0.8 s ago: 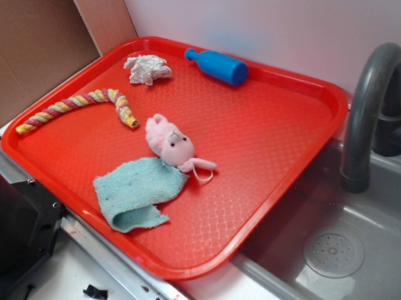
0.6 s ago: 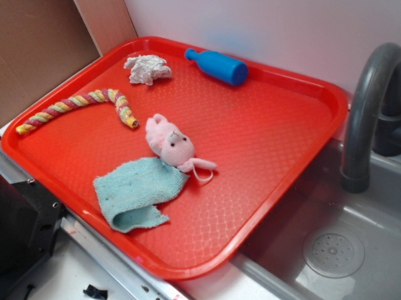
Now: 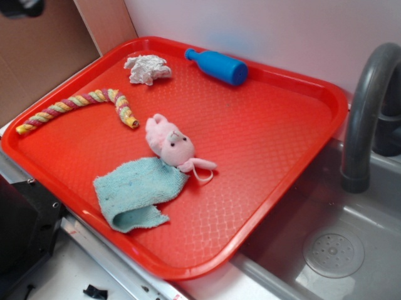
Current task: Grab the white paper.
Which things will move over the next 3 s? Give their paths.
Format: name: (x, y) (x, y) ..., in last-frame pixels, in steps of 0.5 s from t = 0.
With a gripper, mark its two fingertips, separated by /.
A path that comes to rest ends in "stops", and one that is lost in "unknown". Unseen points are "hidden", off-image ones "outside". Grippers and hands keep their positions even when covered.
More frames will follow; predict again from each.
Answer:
crumpled white paper: (148, 69) (148, 69) (148, 69) (148, 68) (149, 68) (150, 66) (155, 49)
robot's right gripper: outside/(29, 11) (49, 32)/(98, 11) (115, 50)/(156, 31) (144, 70)/(183, 58) (139, 78)/(177, 69) (147, 77)/(168, 72) (152, 63)/(165, 64)

